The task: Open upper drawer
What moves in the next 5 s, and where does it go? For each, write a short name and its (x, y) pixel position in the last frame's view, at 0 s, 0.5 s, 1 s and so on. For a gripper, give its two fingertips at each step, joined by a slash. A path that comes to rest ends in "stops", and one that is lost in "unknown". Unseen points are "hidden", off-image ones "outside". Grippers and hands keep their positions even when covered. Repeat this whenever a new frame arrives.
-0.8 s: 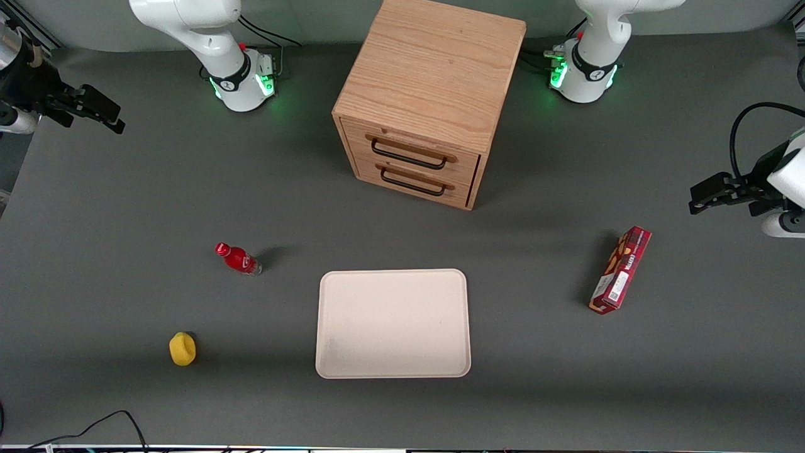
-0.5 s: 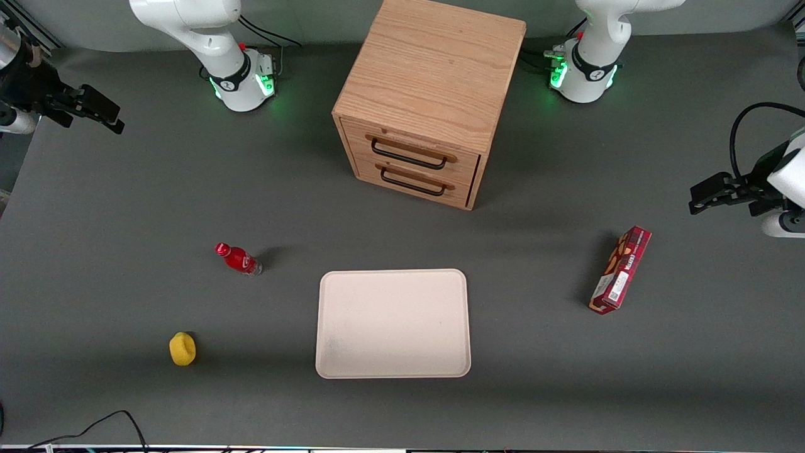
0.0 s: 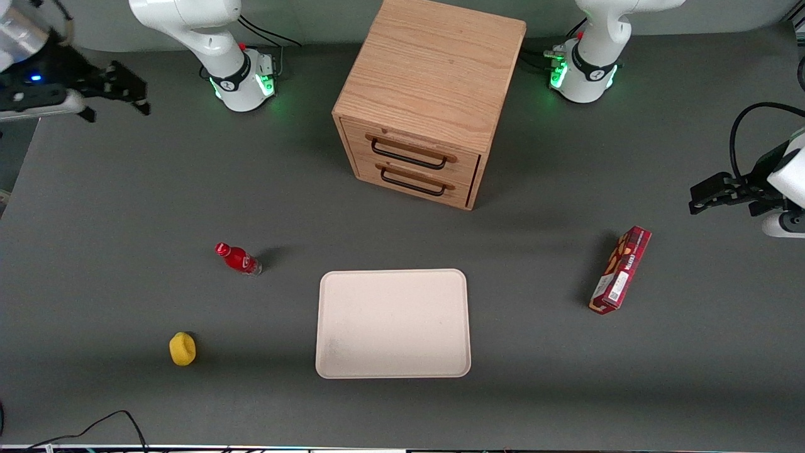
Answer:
wooden upper drawer with black handle: (424, 103) (424, 103) (424, 103) (424, 103) (424, 103) (422, 110) (415, 128) (408, 148) (403, 165) (397, 183) (391, 199)
gripper: (95, 119)/(145, 113) (232, 125)/(272, 97) (336, 170)/(358, 132) (386, 175)/(403, 137) (393, 187)/(409, 151) (399, 194)/(414, 159) (391, 223)/(409, 188) (383, 242)/(402, 208) (374, 261)/(395, 228) (359, 282)/(383, 249) (341, 299)/(365, 267)

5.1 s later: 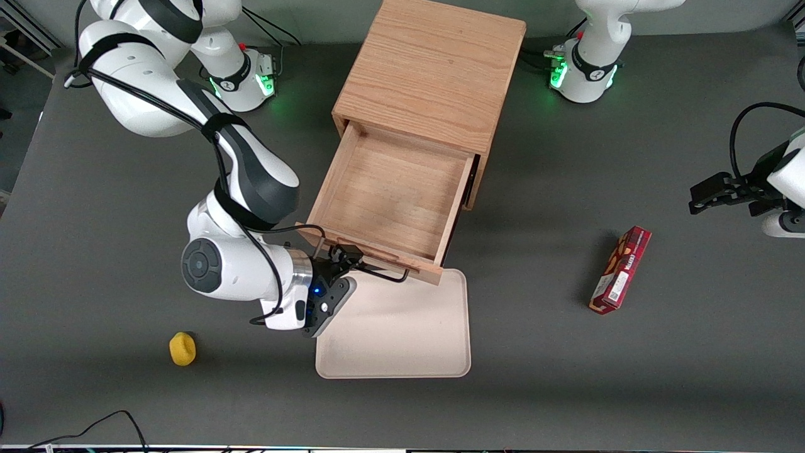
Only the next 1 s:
gripper: (338, 298)/(363, 266) (298, 272)/(331, 234) (145, 156)/(201, 132)

